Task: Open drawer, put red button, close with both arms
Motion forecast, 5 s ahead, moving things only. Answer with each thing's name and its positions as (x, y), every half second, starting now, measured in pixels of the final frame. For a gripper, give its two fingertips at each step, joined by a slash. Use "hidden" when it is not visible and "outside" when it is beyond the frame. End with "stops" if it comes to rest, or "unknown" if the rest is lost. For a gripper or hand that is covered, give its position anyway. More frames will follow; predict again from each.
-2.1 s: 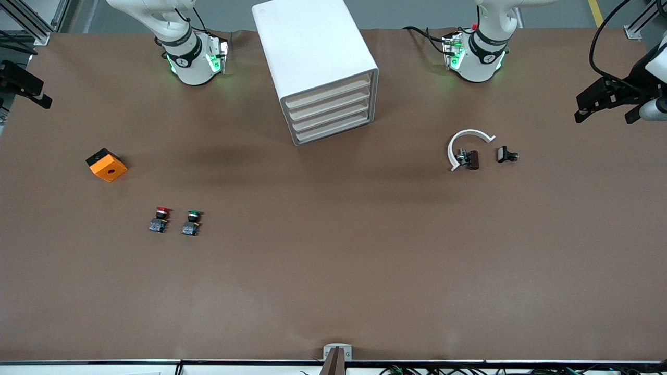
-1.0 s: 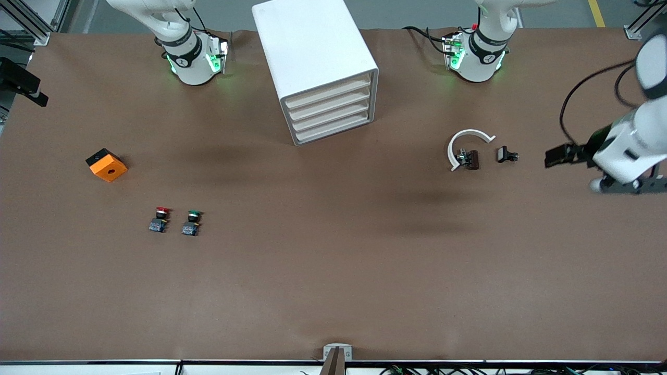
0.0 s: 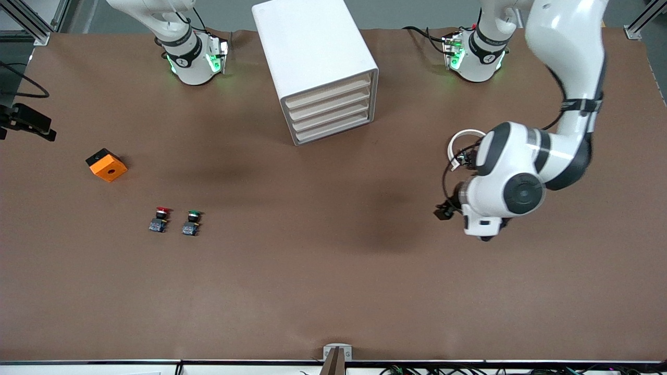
red push button: (159, 220) (159, 220) (159, 220) (159, 220) (159, 220) (159, 220) (159, 220) (169, 215) (186, 206) (214, 194) (269, 169)
white cabinet drawer: (327, 98) (327, 98) (327, 98) (327, 98) (327, 98) (328, 100) (329, 102) (332, 109) (336, 117) (339, 124) (339, 124)
robot's left gripper: (438, 207)/(460, 185) (388, 171)/(403, 145) (367, 137)/(376, 115) (362, 117)/(365, 107) (352, 111)/(355, 101) (346, 101)/(348, 93) (347, 98)/(348, 95) (355, 111)/(355, 109) (364, 129)/(365, 126) (369, 138)/(371, 130) (368, 149)/(376, 129)
robot's right gripper: (6, 136)/(52, 138) (22, 167)/(64, 169) (63, 213)/(98, 216) (98, 224)/(127, 230) (123, 233)/(149, 238) (133, 231)/(158, 236) (139, 225)/(164, 230) (149, 226)/(160, 228) (161, 221)/(172, 224) (202, 200)/(213, 206) (261, 173)/(272, 181)

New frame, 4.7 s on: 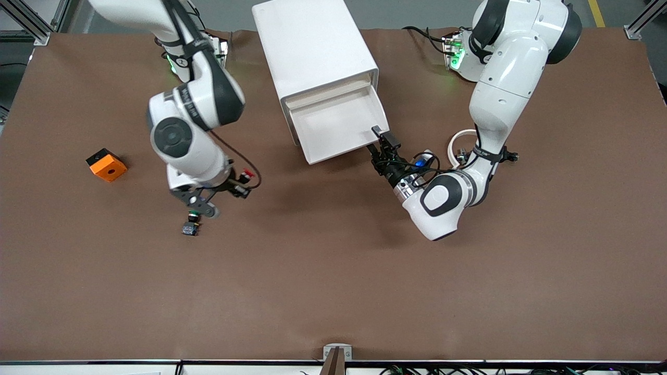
red push button: (243, 183) (290, 158) (324, 134) (341, 125) (344, 127) (345, 132) (347, 133) hidden hidden hidden hidden
white cabinet drawer: (339, 124) (339, 124) (339, 124) (339, 124) (339, 124) (339, 124) (339, 124) (338, 123) (336, 120) (334, 115) (330, 106)
robot's left gripper: (368, 142)/(373, 127) (371, 153)/(382, 130) (389, 163)/(408, 138) (391, 193)/(415, 172) (373, 212)/(400, 196) (353, 209)/(381, 198) (342, 187)/(370, 178) (334, 174)/(362, 167) (328, 165)/(355, 158) (320, 150)/(347, 143) (313, 132)/(339, 124)
robot's right gripper: (230, 188)/(241, 195) (280, 162)/(291, 170) (311, 137)/(321, 146) (326, 125)/(336, 133) (331, 129)/(341, 136) (335, 122)/(355, 138) (313, 121)/(341, 137) (249, 129)/(285, 140) (156, 163)/(195, 168) (79, 171)/(119, 176) (58, 169)/(98, 169)

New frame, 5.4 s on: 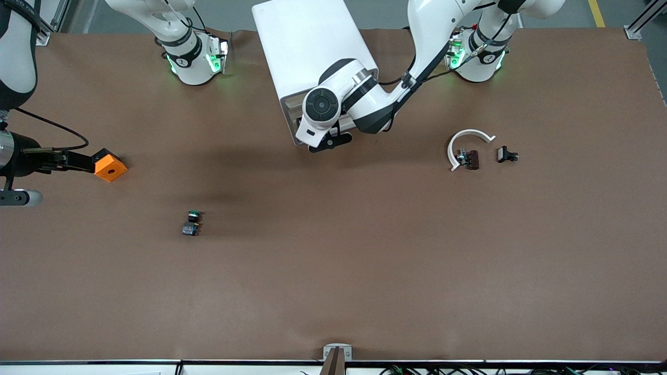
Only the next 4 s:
robot's left gripper: (308, 123)/(334, 115) (311, 133)/(337, 124) (351, 192)/(378, 178) (441, 199)/(474, 187) (556, 158)/(598, 154) (587, 124)/(632, 122) (592, 122)/(638, 121) (600, 116)/(651, 116) (588, 118)/(636, 119)
robot's right gripper: (51, 169)/(92, 168) (36, 167)/(77, 168) (17, 148)/(60, 150) outside/(39, 130) outside/(45, 123) (7, 108)/(51, 110) stops

